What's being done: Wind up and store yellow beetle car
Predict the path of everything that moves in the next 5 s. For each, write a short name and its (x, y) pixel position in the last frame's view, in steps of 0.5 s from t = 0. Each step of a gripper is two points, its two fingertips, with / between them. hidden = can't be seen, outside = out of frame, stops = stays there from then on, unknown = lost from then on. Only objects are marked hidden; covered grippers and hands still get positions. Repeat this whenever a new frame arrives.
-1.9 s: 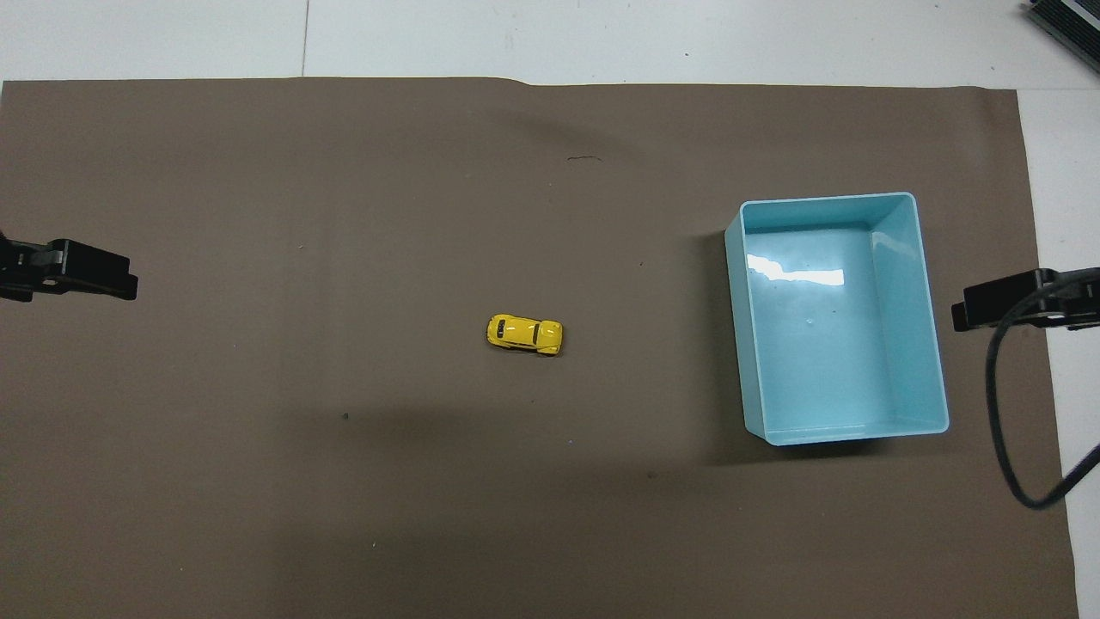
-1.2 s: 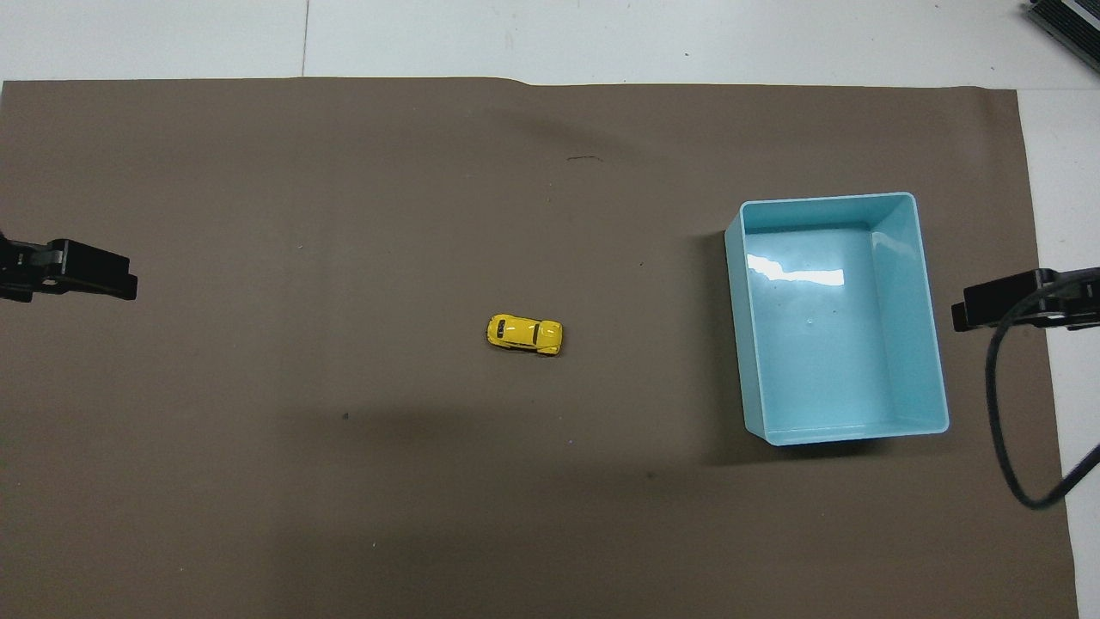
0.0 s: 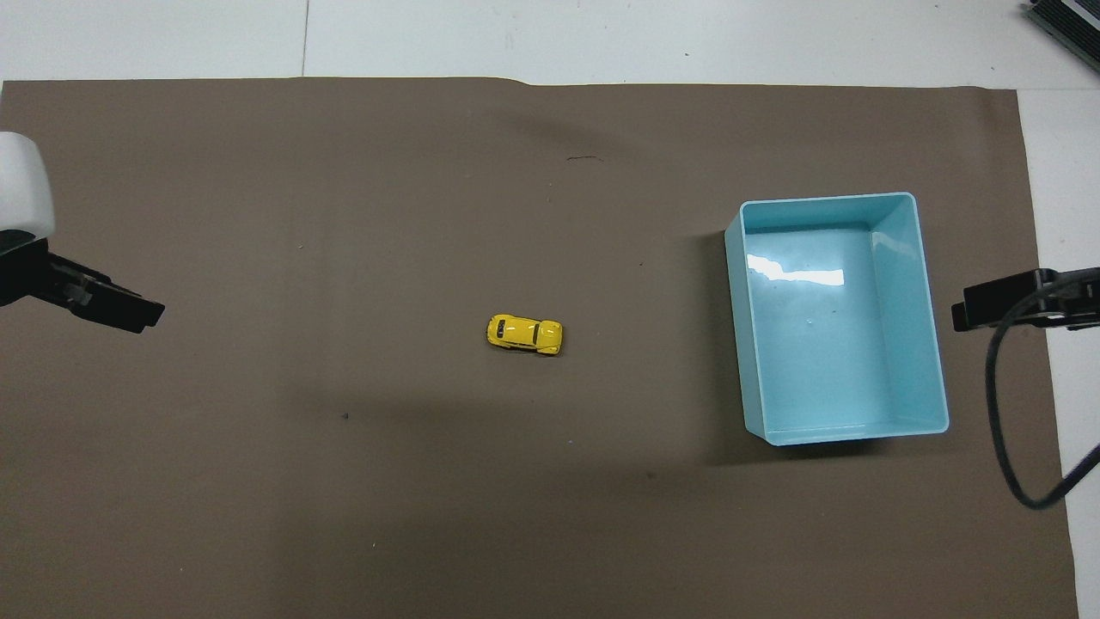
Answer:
robot's left gripper: (148, 311)/(65, 272) (185, 321)/(123, 265) (200, 319)/(147, 256) (248, 332)/(214, 253) (377, 366)/(358, 290) (464, 371)/(451, 306) (521, 371)/(511, 311) (526, 360)/(516, 301) (516, 350)/(509, 309) (508, 345)/(503, 314) (483, 332)/(474, 300)

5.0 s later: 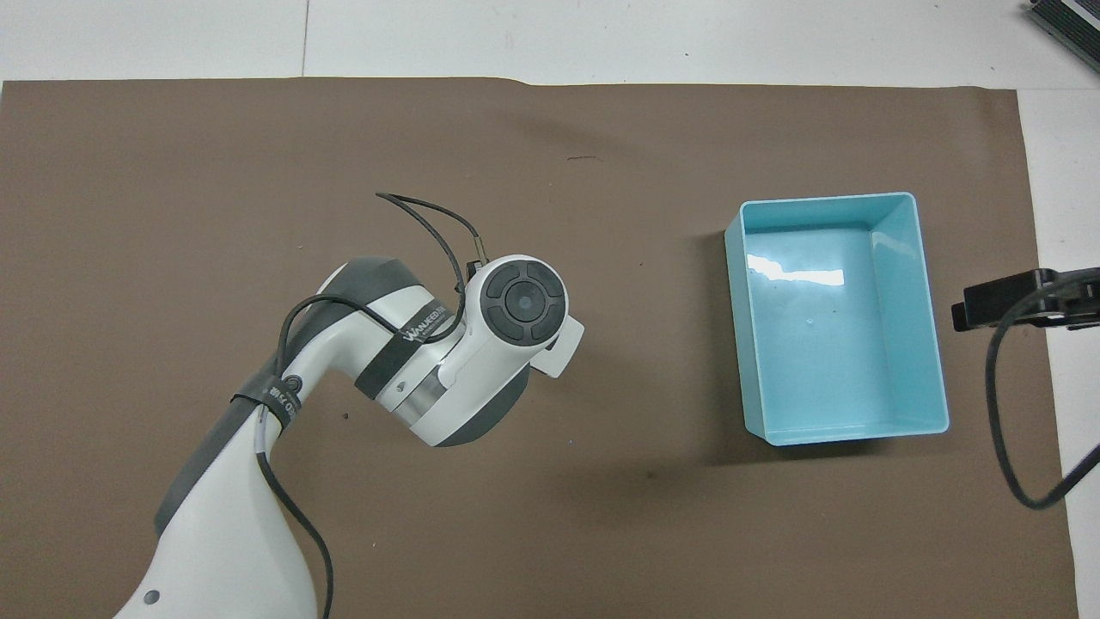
robot's left gripper: (485, 331)/(477, 300) (473, 340)/(463, 308) (475, 368)/(467, 338) (473, 379)/(466, 349) (450, 380)/(443, 349) (402, 378)/(395, 348) (377, 375)/(369, 339) (364, 341)/(341, 278) (298, 279)/(239, 234) (256, 257)/(174, 247) (153, 272)/(61, 272)

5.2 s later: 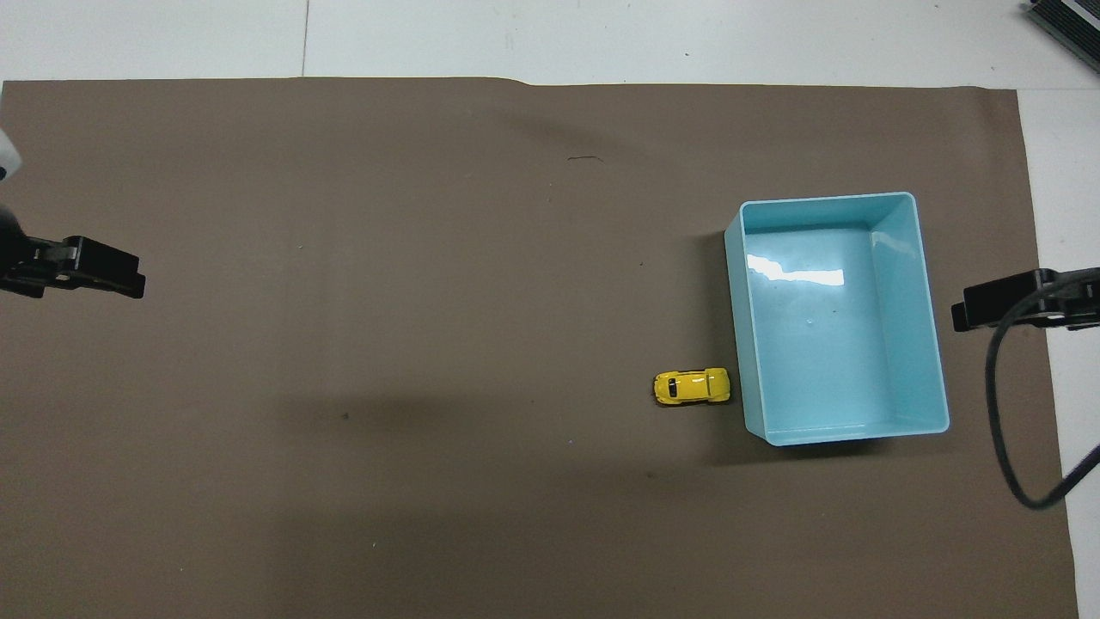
yellow beetle toy car: (693, 387) (693, 387) (693, 387) (693, 387) (693, 387) (693, 387) (693, 387) (693, 387) (693, 387) (697, 360) (716, 339)
robot's left gripper: (133, 283)/(37, 284) (101, 302)/(0, 305) stops
robot's right gripper: (1068, 318)/(961, 318) (1083, 322)/(972, 323) (1076, 310)/(976, 352) (888, 311)/(840, 395) (792, 307)/(780, 390) (710, 320)/(706, 394) (703, 330)/(703, 399) (702, 345)/(704, 409) (689, 357)/(692, 402) (693, 347)/(695, 380) (717, 320)/(720, 356)

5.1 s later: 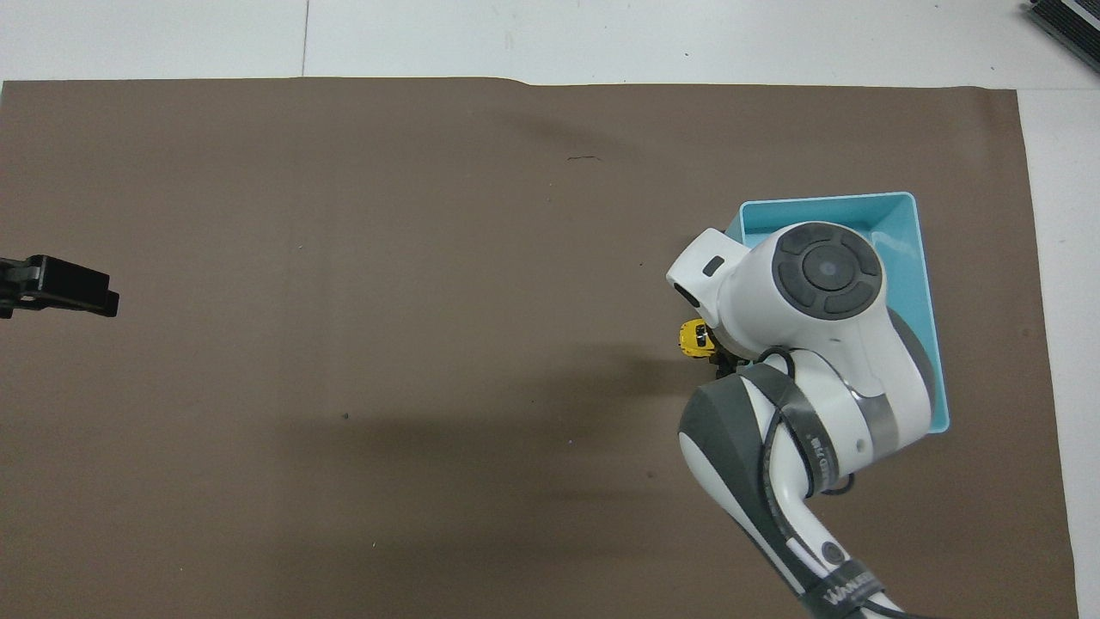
yellow beetle toy car: (720, 335) (825, 321) (847, 330) (832, 336) (822, 337) stops
robot's right gripper: (734, 316)/(738, 352) (823, 303)/(830, 338) (841, 316)/(848, 350) (824, 322)/(830, 354) (813, 320)/(819, 353) (829, 285)/(833, 349) (887, 270)/(866, 339) (902, 293)/(832, 334) (944, 311)/(852, 320) (991, 319)/(895, 315) (1001, 318)/(903, 310)

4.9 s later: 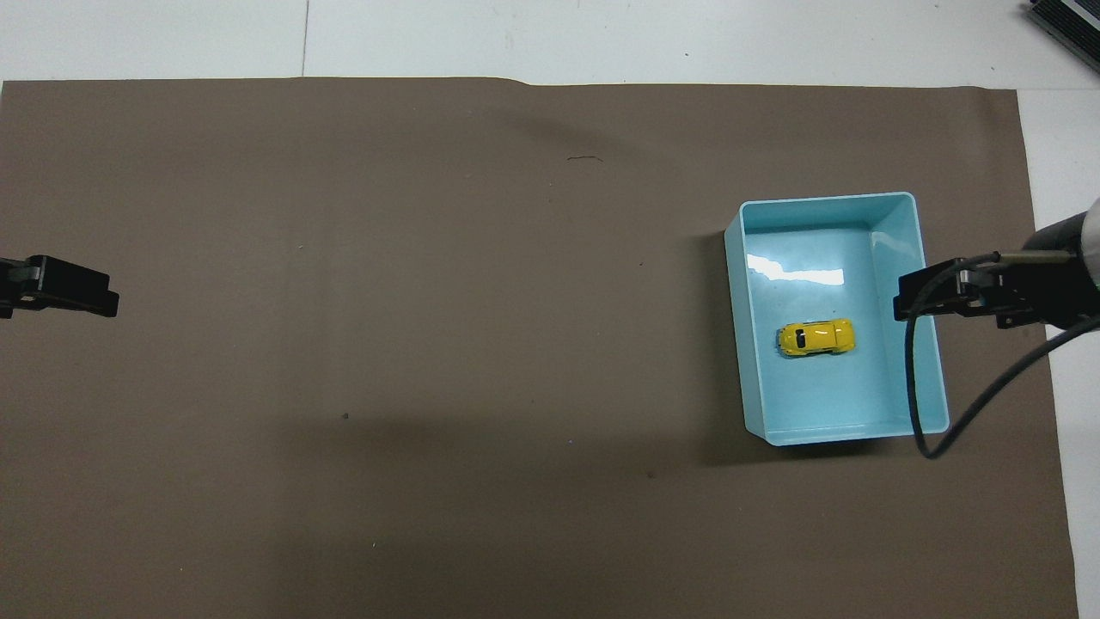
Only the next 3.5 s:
robot's right gripper: (999, 317)/(901, 310) (1023, 317)/(922, 308) (1040, 312)/(935, 304) (1055, 308)/(950, 297) stops

